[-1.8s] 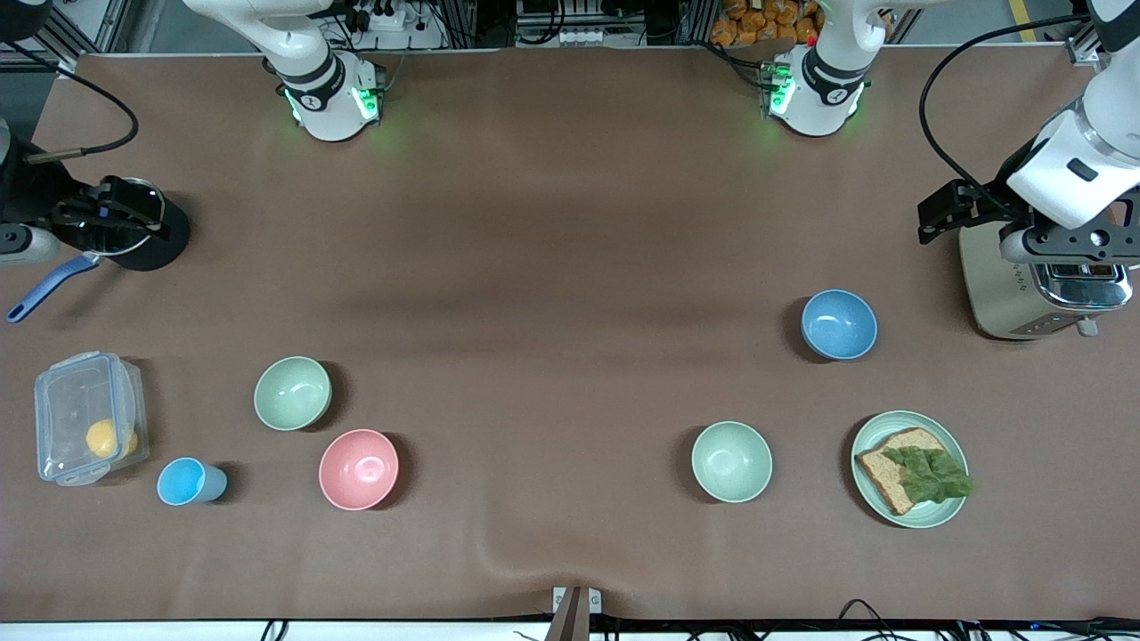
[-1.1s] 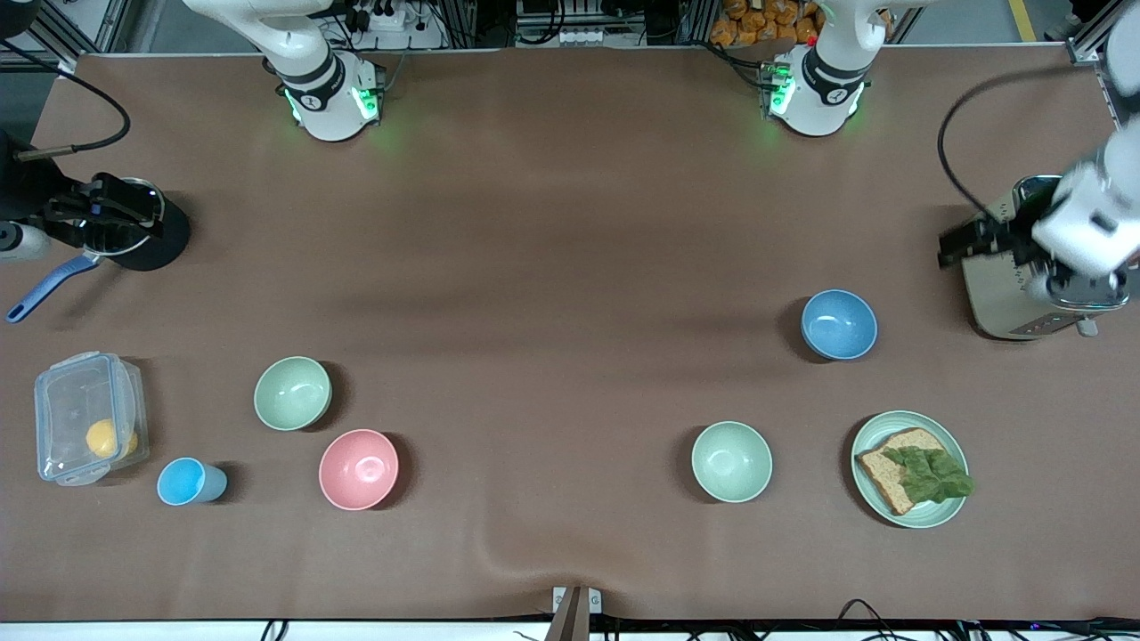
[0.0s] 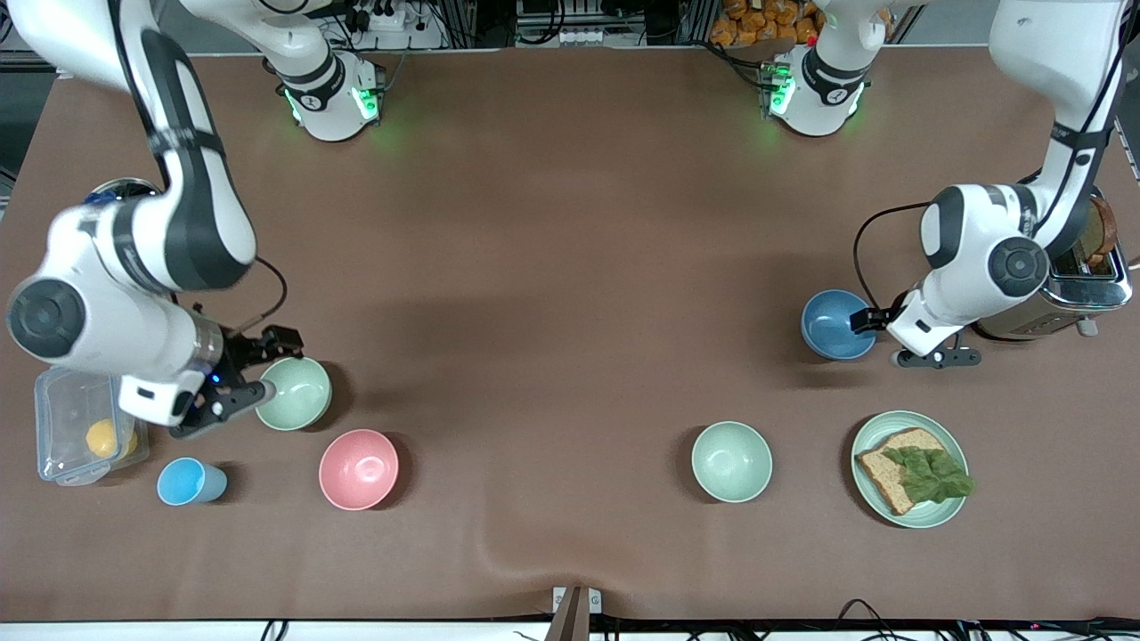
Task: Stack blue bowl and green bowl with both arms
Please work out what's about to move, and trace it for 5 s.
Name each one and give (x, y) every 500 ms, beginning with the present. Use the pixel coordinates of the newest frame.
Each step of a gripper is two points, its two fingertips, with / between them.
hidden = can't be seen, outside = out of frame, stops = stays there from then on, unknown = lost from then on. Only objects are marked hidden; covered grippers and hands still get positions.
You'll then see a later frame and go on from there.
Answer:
blue bowl: (839, 324) (839, 324) (837, 331) (813, 345) (778, 343) (743, 335) (717, 329) (712, 328) (711, 333) (694, 340) (642, 333)
green bowl: (292, 394) (292, 394) (295, 392) (297, 390) (321, 387) (354, 383) (423, 369) (524, 339) (565, 320) stops
robot's left gripper: (859, 331)/(906, 329) (859, 332)/(887, 331) (870, 334)/(872, 333) (845, 352)/(848, 352) (824, 349)/(827, 349) (781, 338)/(783, 338) (750, 329)/(753, 329) (749, 330)/(751, 330) (749, 334)/(751, 334) (738, 341)/(741, 341) (672, 329)/(675, 329)
robot's right gripper: (244, 377)/(297, 352) (248, 425)/(292, 394) (285, 419)/(326, 389) (311, 405)/(341, 387) (320, 399)/(324, 397) (335, 376)/(337, 375) (471, 346)/(473, 344) (567, 317)/(569, 316) (584, 308)/(597, 303) (542, 304)/(592, 302) (466, 327)/(505, 355)

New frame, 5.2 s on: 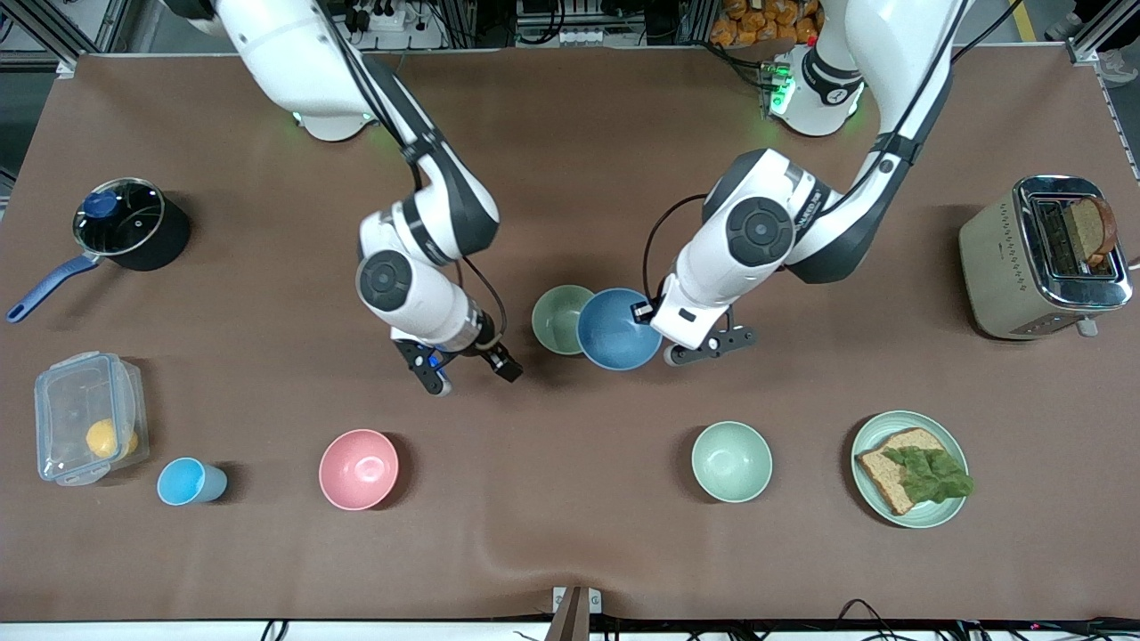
blue bowl: (620, 329) (581, 315) (569, 315) stops
robot's left gripper: (655, 322)/(658, 321) (617, 304)/(620, 304) (603, 307)/(605, 306) (601, 306)/(603, 305) (600, 305)/(603, 304) (600, 306)/(602, 306) (590, 307)/(606, 303) (587, 331)/(635, 317) (736, 328)/(794, 308) (867, 285)/(936, 268) (898, 258)/(972, 249)
robot's right gripper: (485, 334)/(515, 368) (499, 337)/(521, 376) (504, 335)/(519, 377) (510, 336)/(522, 379) (512, 335)/(524, 377) (518, 331)/(530, 373) (525, 321)/(539, 362) (522, 323)/(535, 365) (487, 335)/(509, 373) (370, 347)/(408, 376) (236, 307)/(292, 314)

